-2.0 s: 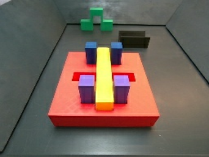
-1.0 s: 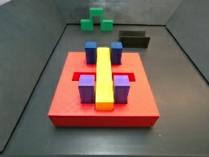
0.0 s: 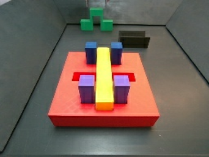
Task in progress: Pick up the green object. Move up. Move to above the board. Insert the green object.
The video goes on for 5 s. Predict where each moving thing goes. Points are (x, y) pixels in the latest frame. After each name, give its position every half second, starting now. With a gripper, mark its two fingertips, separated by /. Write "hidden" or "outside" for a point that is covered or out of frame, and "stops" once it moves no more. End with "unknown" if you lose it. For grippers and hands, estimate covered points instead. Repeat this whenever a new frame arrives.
green arch-shaped block: (97, 20) (97, 20) (98, 20) (98, 19) (98, 19) (98, 14) (98, 6) (97, 0) hidden hidden hidden
gripper: (105, 5)/(88, 5) (106, 8)/(89, 7) (106, 14)/(90, 14) (102, 14)/(94, 13) (102, 14)/(94, 13) (101, 14)/(94, 13) (102, 4)/(94, 4) outside outside outside outside

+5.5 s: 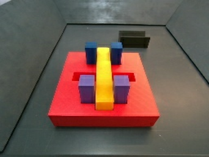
green arch-shaped block: hidden (101, 3) (107, 23) (107, 38) (106, 52) (103, 62) (105, 60) (105, 63) (105, 63) (103, 65) (104, 69)
gripper: outside outside (117, 8)/(97, 8) (117, 32)/(98, 33) (113, 43)/(96, 43) (110, 53)/(94, 54) (113, 53)/(97, 53) (113, 58)/(97, 58) (113, 56)/(97, 56) (109, 58)/(93, 59) (111, 66)/(96, 66)

